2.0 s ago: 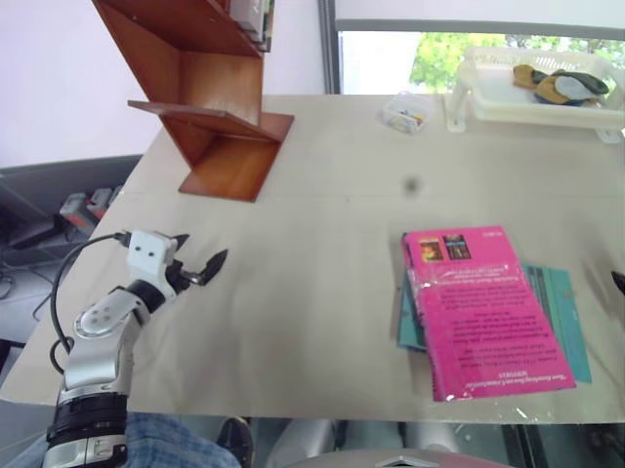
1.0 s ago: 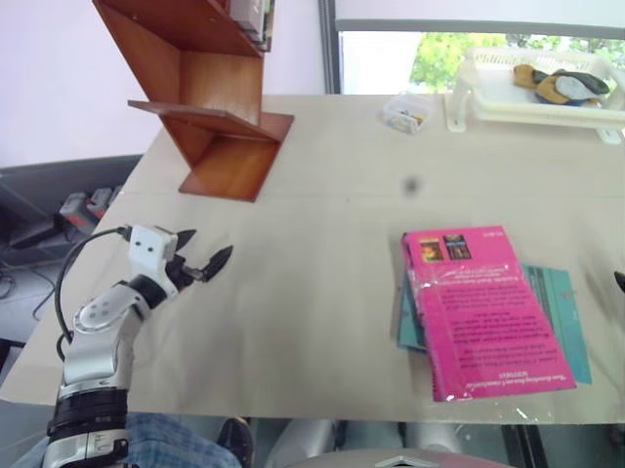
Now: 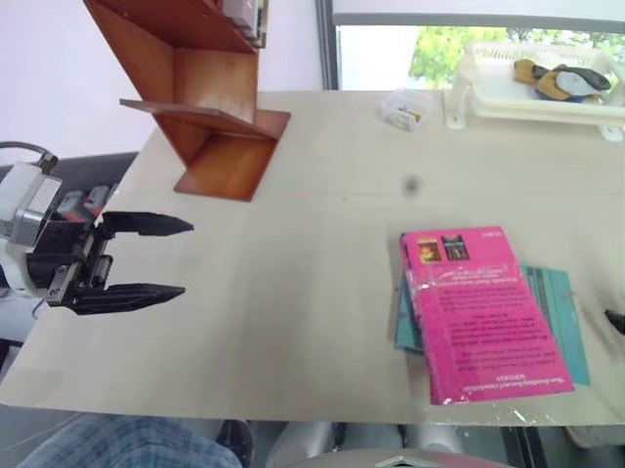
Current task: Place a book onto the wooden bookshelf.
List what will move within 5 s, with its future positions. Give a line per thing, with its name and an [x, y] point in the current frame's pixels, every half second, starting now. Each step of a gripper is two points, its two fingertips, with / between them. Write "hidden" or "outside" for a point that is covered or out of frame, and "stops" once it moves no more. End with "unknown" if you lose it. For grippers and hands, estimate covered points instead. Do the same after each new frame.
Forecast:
pink hardcover book: [481, 309] [468, 307] [405, 282] [401, 280] [383, 277] [362, 274] [347, 271] [347, 271] [347, 271] [351, 269] [358, 256]
teal hardcover book: [492, 312] [478, 309] [415, 280] stops
left gripper: [194, 227]/[186, 290] [207, 218]/[191, 292] [206, 218]/[191, 292] [203, 214]/[189, 287] [199, 212]/[186, 286] [194, 211]/[182, 284] [194, 215]/[186, 286] [239, 230]/[234, 243] [271, 245]/[282, 258] [301, 274]/[299, 280] [313, 267]/[308, 271]
right gripper: [604, 311]/[623, 286] [570, 352]/[585, 322] [499, 307]/[518, 279] [484, 310]/[499, 267] [451, 296]/[460, 251] [418, 290]/[421, 244] [403, 281]/[408, 236] [505, 294]/[512, 238] [536, 300]/[538, 234] [535, 310]/[537, 241] [543, 312]/[545, 244]

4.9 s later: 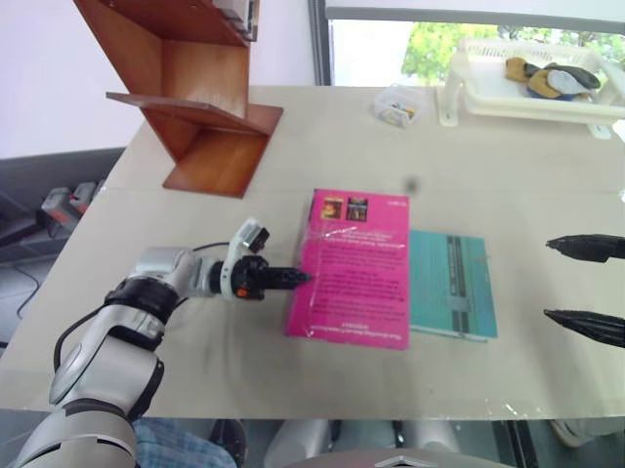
pink hardcover book: [353, 266] [374, 213] [394, 161] [352, 116] [269, 101] [186, 86] [177, 88] [173, 93] [172, 93] [172, 98] [189, 100]
left gripper: [311, 278]/[307, 281] [319, 226]/[315, 232] [327, 174]/[324, 184] [287, 125]/[283, 133] [203, 97]/[199, 111] [119, 70]/[115, 90] [106, 67]/[103, 90] [96, 68]/[96, 94] [61, 29]/[77, 79] [210, 70]/[232, 124] [277, 84]/[317, 124]
right gripper: [543, 312]/[545, 244] outside outside outside outside [621, 147]/[611, 105] outside outside outside outside outside

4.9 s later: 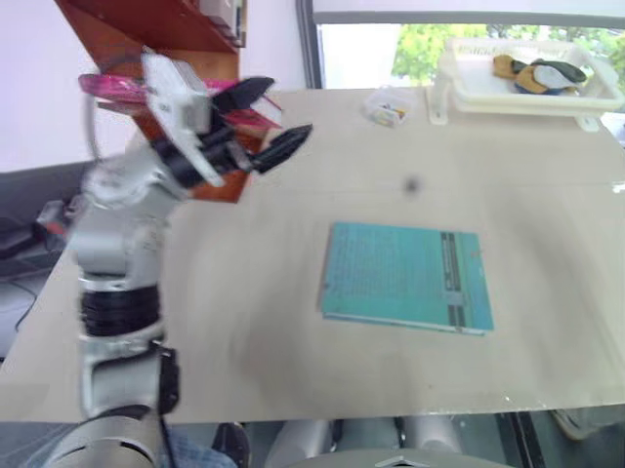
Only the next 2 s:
pink hardcover book: [186, 101] [205, 94] [186, 93] [185, 96] [185, 98]
left gripper: [274, 80]/[312, 126] [287, 99]/[337, 118] [261, 86]/[313, 95] [262, 163]/[304, 176] [264, 225]/[297, 242]

